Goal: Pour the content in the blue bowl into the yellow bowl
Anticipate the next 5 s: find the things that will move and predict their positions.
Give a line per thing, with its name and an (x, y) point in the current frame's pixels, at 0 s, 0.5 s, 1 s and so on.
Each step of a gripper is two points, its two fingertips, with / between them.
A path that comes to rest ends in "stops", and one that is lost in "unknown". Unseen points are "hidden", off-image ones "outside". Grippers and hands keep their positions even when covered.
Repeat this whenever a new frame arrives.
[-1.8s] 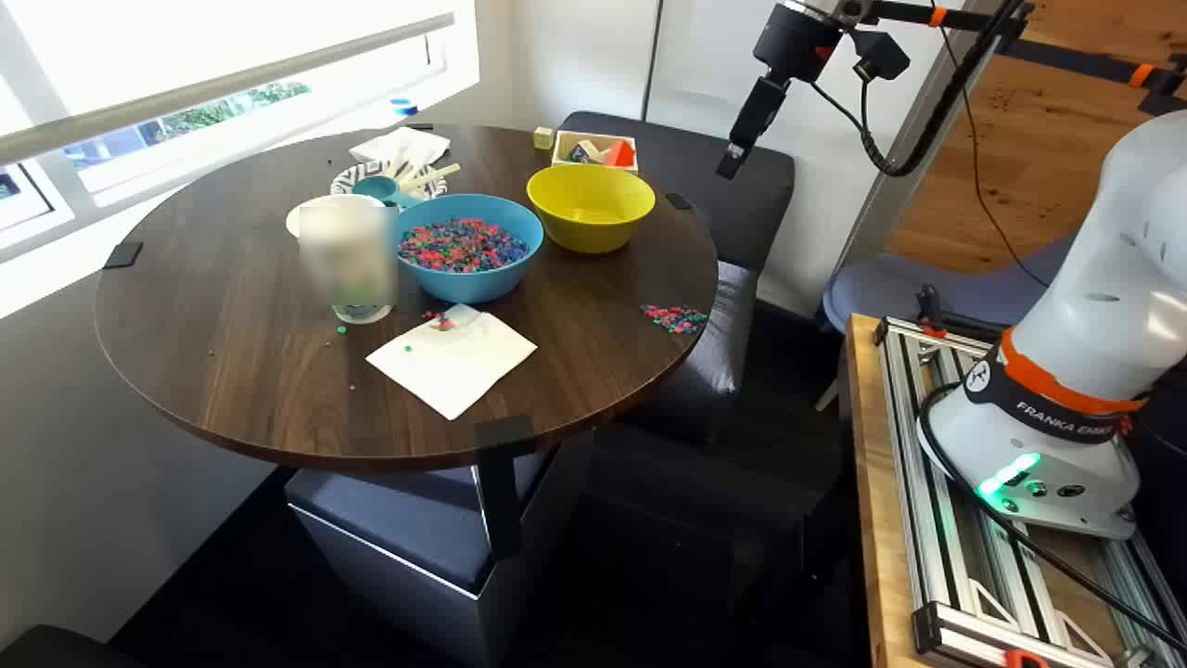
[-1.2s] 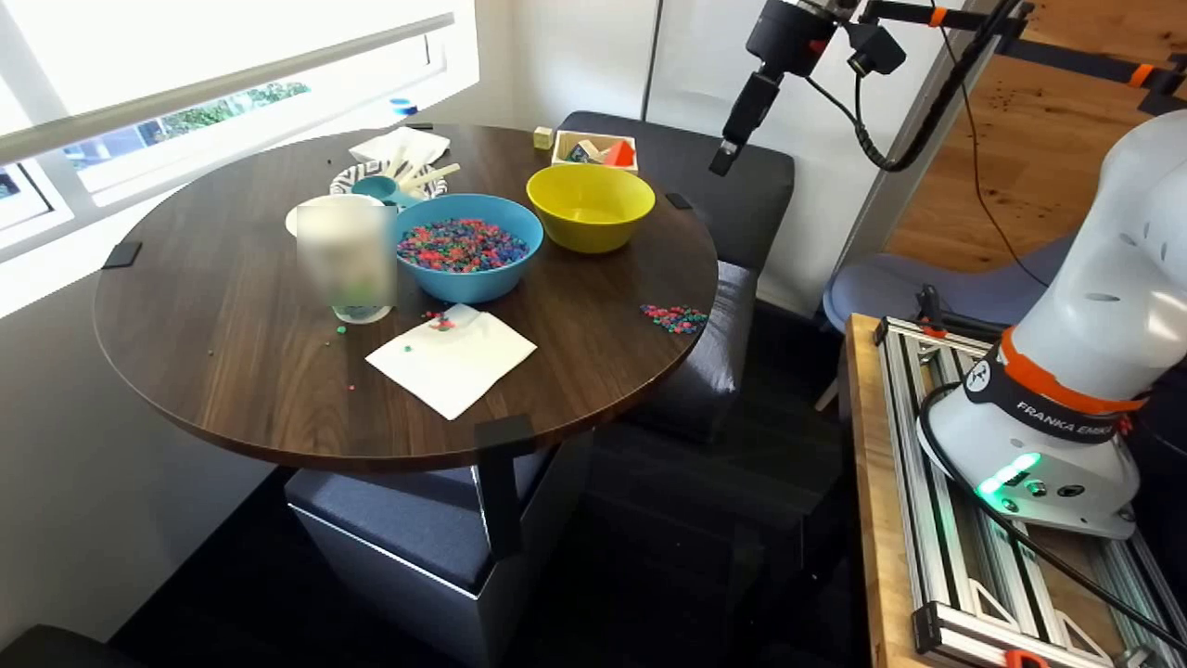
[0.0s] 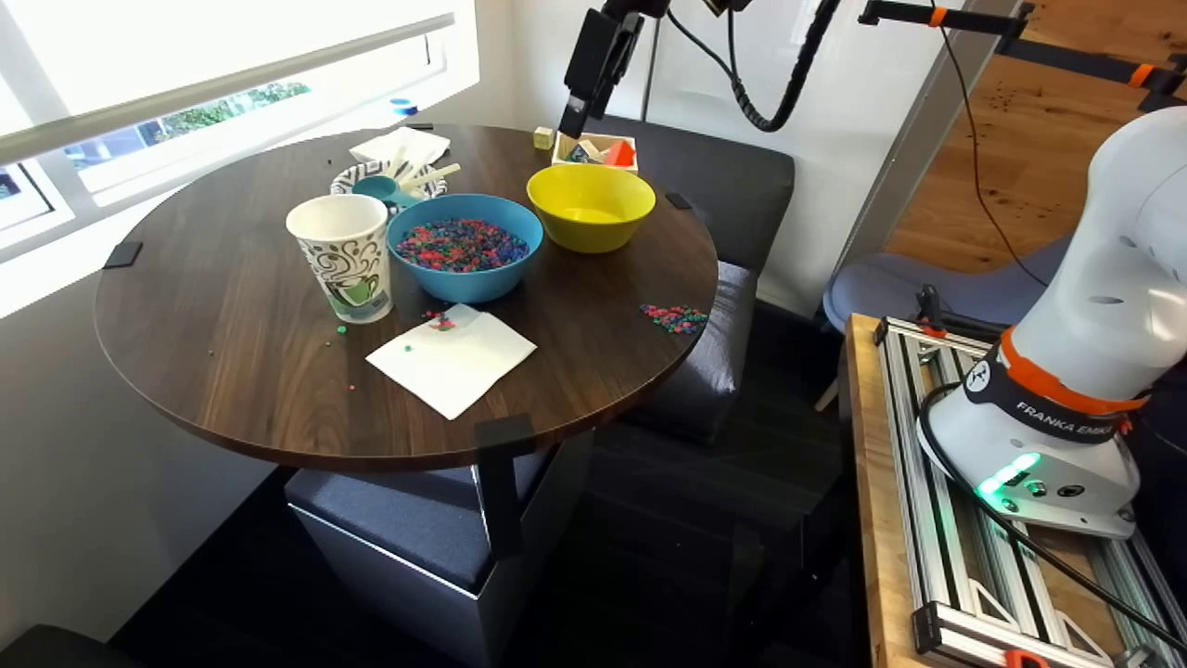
gripper: (592, 117)/(572, 136) (538, 129)/(531, 145) (535, 125)/(527, 141) (527, 144)/(517, 162) (507, 151)/(494, 167) (502, 179)/(491, 198) (492, 200)/(487, 216) (490, 218)/(487, 227) (494, 220)/(493, 221) (502, 219)/(501, 220) (515, 200)/(513, 201)

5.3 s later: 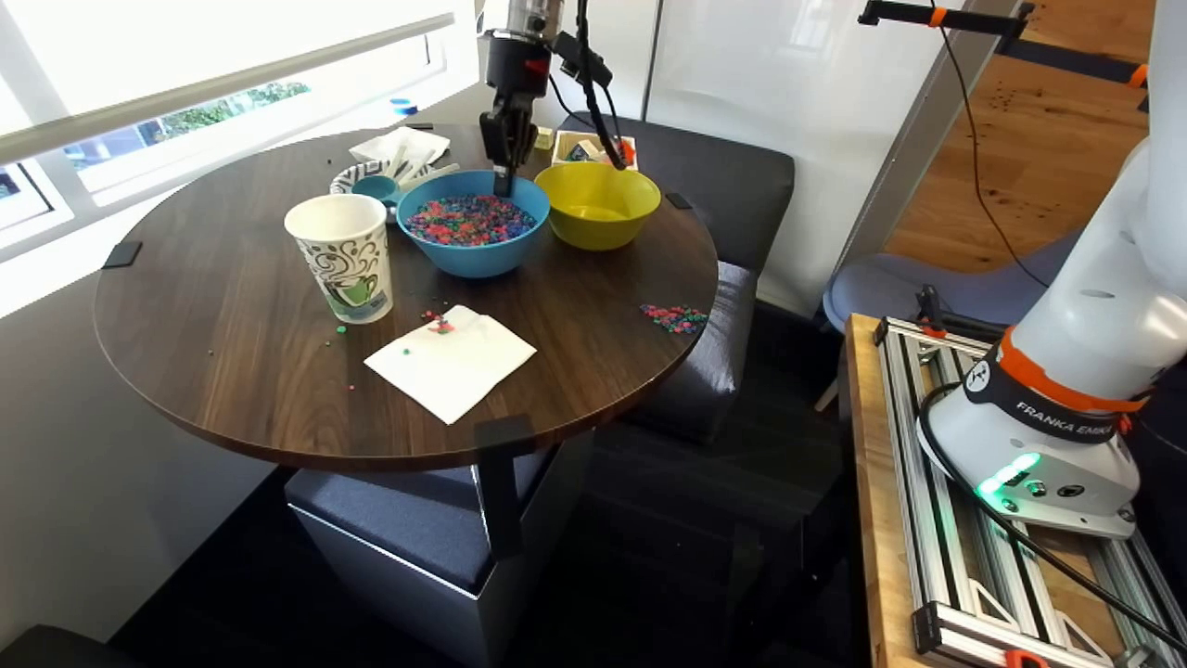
blue bowl: (473, 223) (456, 241) (456, 241) (456, 241) (456, 241) (455, 242) (454, 242) (469, 220) (483, 163) (525, 131) (608, 137)
colorful beads: (471, 221) (451, 239) (451, 239) (451, 239) (451, 239) (450, 240) (449, 241) (466, 220) (478, 161) (517, 127) (599, 133)
gripper: (506, 198)/(505, 198) (491, 195)/(478, 196) (499, 189)/(466, 191) (499, 191)/(464, 194) (499, 194)/(466, 197) (490, 212)/(477, 215) (493, 215)/(491, 215) (507, 194)/(505, 195) (520, 139)/(518, 139) (552, 94)/(550, 93) (638, 112)/(637, 111)

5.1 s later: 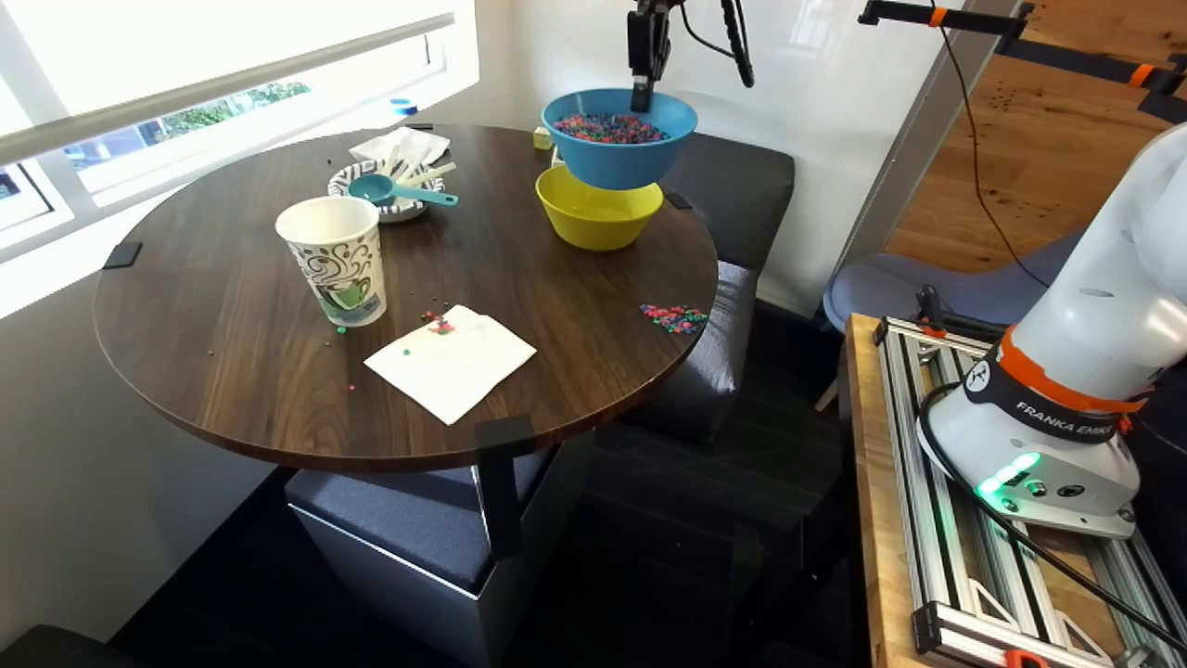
blue bowl: (619, 137) (625, 138) (631, 143) (648, 150) (644, 128) (644, 108) (639, 109) (638, 108) (632, 100) stops
colorful beads: (610, 134) (616, 134) (623, 138) (643, 148) (638, 126) (641, 109) (637, 118) (636, 121) (629, 117) (624, 121) (623, 130)
gripper: (643, 114)/(642, 113) (648, 114)/(648, 114) (648, 115)/(648, 114) (673, 128)/(672, 128) (669, 98)/(668, 98) (667, 68)/(666, 69) (657, 67)/(656, 69) (655, 64)/(654, 66) (647, 46)/(646, 49) (637, 36)/(637, 39) (636, 51)/(636, 53)

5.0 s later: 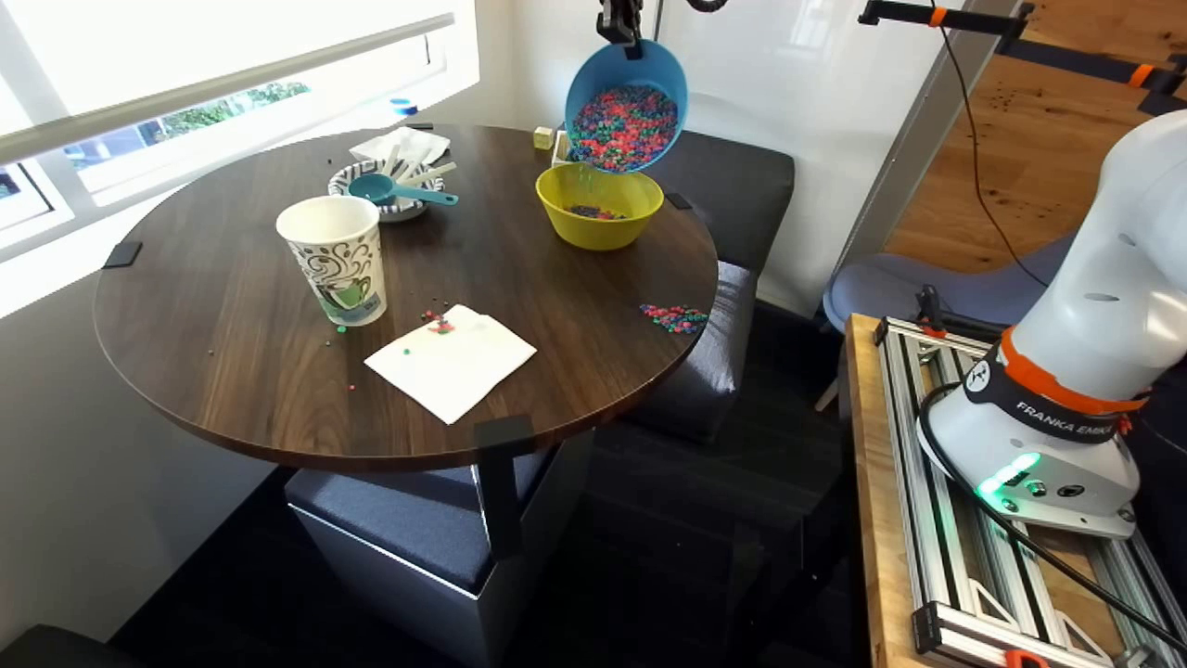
blue bowl: (625, 106) (623, 111) (619, 104) (618, 93) (623, 76) (624, 64) (625, 51) (611, 49) (573, 59) (497, 73) (496, 136)
colorful beads: (623, 130) (621, 135) (613, 144) (606, 155) (606, 169) (602, 184) (599, 198) stops
gripper: (636, 51)/(636, 53) (633, 55)/(632, 58) (622, 41)/(622, 45) (620, 28)/(620, 32) (622, 3)/(622, 8) outside outside outside (588, 2)/(587, 5) (515, 21)/(514, 23) (476, 89)/(476, 90)

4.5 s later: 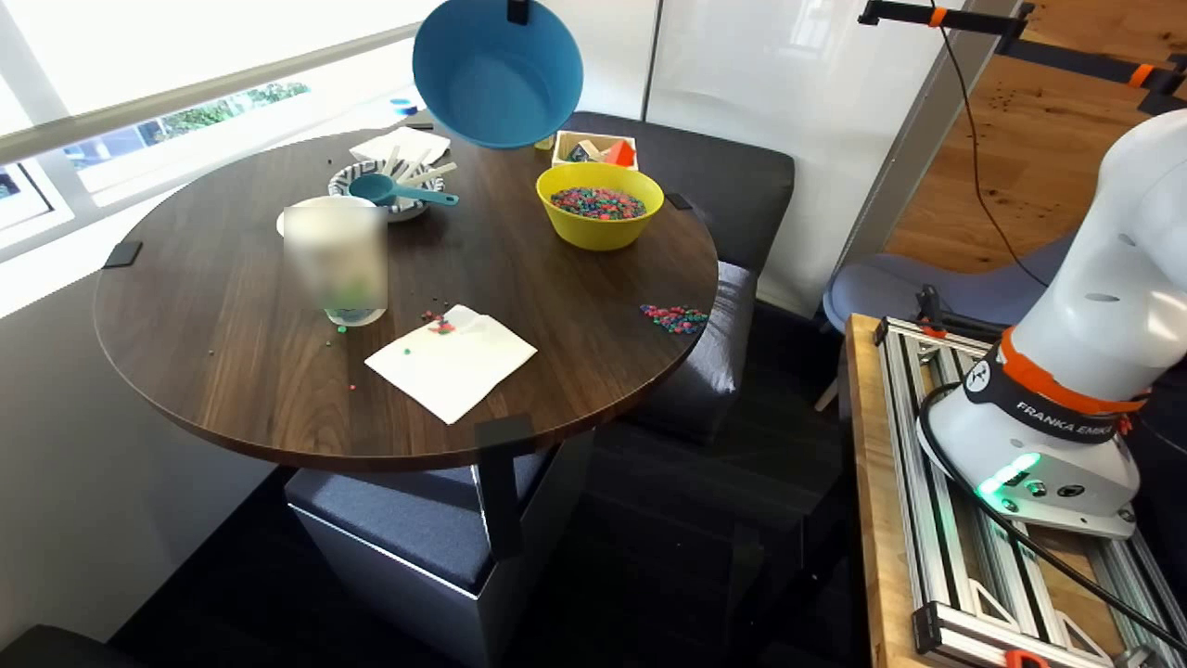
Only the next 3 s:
blue bowl: (497, 69) (496, 132) (511, 187) (544, 210) (529, 214) (515, 231) (501, 248)
gripper: (519, 18)/(519, 20) (476, 83)/(476, 85) (519, 158)/(520, 158) (535, 172)/(536, 172) (527, 181)/(527, 181) (512, 202)/(511, 202) (512, 191)/(507, 193)

